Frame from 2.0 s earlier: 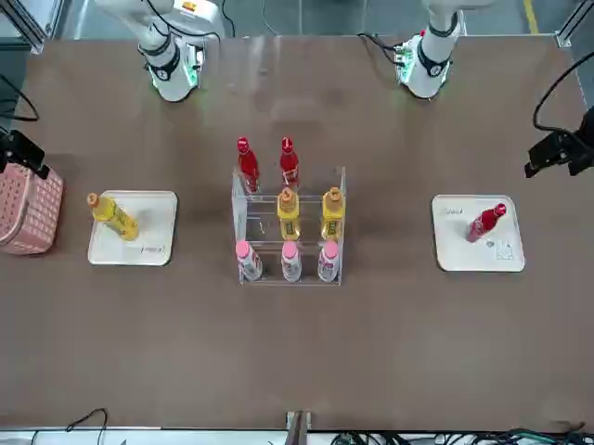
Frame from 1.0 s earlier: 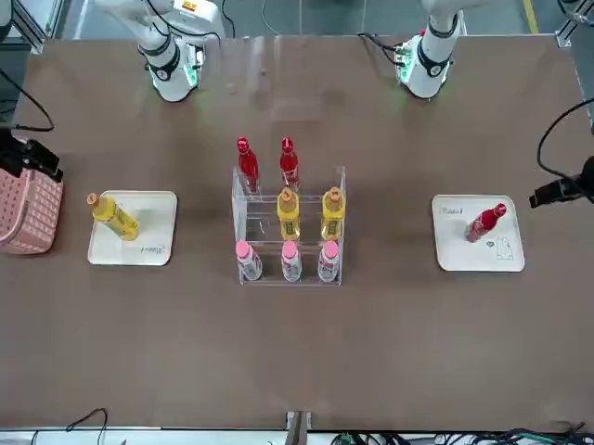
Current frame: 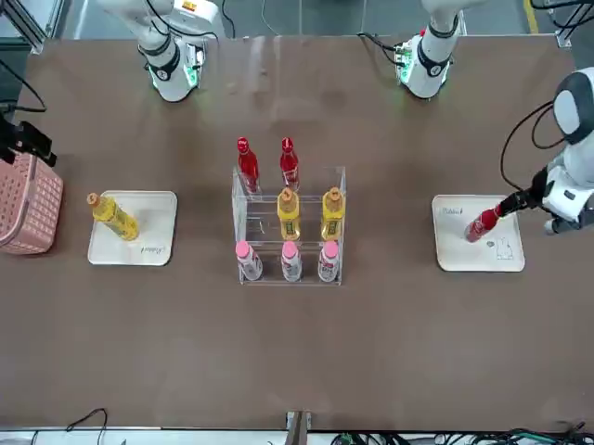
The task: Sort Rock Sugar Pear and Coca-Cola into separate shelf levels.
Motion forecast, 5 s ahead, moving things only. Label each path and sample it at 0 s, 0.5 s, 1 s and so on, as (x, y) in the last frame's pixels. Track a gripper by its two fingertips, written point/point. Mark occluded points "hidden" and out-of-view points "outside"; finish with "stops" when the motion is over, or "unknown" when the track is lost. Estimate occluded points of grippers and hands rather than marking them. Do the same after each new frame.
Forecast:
red Coca-Cola bottle: (485, 222) (485, 222) (485, 222) (485, 222) (485, 222) (484, 222) (480, 220) (475, 217) (460, 212) (429, 201) (398, 179)
left gripper: (53, 166)/(10, 163) (73, 175)/(36, 174) (84, 184)/(54, 184) (94, 189)/(68, 190) (104, 193)/(79, 195) (109, 195)/(85, 197) (108, 196)/(85, 197) (107, 197)/(85, 197) (105, 198)/(86, 198) stops
right gripper: (498, 213)/(515, 210) (496, 209)/(513, 207) (493, 211)/(509, 208) (492, 214)/(507, 210) (492, 214)/(505, 212) (491, 213)/(503, 212) (488, 209)/(500, 208) (485, 205)/(497, 204) (470, 197)/(482, 196) (436, 182)/(449, 181) (405, 157)/(417, 155)

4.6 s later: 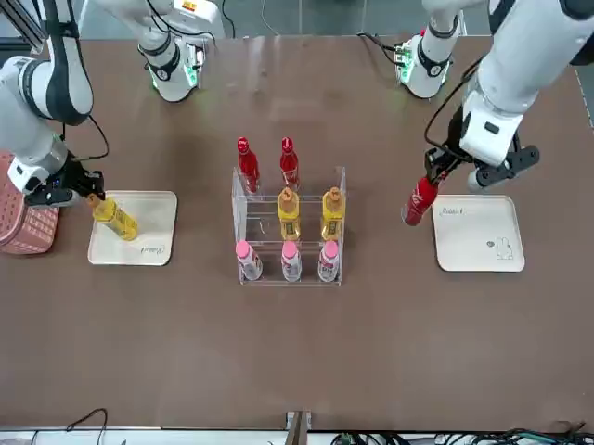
red Coca-Cola bottle: (422, 198) (392, 174) (365, 154) (346, 148) (329, 149) (322, 162) (325, 167) stops
yellow pear drink bottle: (115, 217) (115, 217) (115, 217) (117, 214) (123, 205) (133, 193) (168, 182) (193, 173) (221, 175) (227, 182) (230, 186)
left gripper: (103, 198)/(87, 198) (102, 201)/(88, 201) (101, 204)/(88, 204) (103, 201)/(91, 203) (109, 192)/(96, 194) (118, 179)/(104, 181) (156, 166)/(142, 167) (182, 154)/(167, 154) (213, 158)/(199, 159) (222, 168)/(208, 168) (225, 172)/(211, 171)
right gripper: (430, 179)/(442, 178) (398, 151)/(410, 150) (370, 128)/(382, 127) (349, 126)/(361, 124) (326, 129)/(338, 128) (317, 144)/(329, 143) (319, 150)/(331, 149) (315, 156)/(328, 155) (315, 160)/(330, 158) (314, 164)/(334, 162) (318, 172)/(342, 170)

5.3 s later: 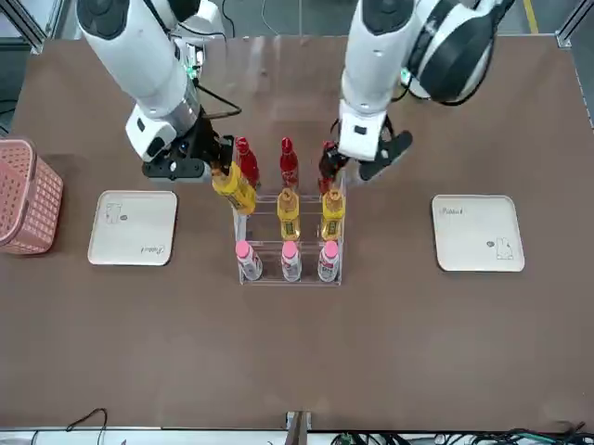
yellow pear drink bottle: (233, 188) (238, 199) (242, 207) (247, 212) (254, 215) stops
left gripper: (227, 173)/(213, 172) (232, 186)/(219, 186) (237, 197)/(225, 195) (244, 202)/(232, 200) (252, 204)/(241, 202) (255, 205)/(244, 203) (259, 204)/(243, 202) (261, 206)/(237, 203) (191, 243)/(158, 238) (143, 220)/(106, 216) (95, 197)/(54, 194)
right gripper: (325, 177)/(351, 174) (367, 193)/(393, 187) (443, 206)/(468, 199) (494, 214)/(517, 208) (517, 214)/(539, 208) (528, 205)/(558, 197) (529, 206)/(563, 197) (545, 189)/(589, 183) (518, 159)/(565, 156) (518, 162)/(565, 159) (518, 165)/(564, 162)

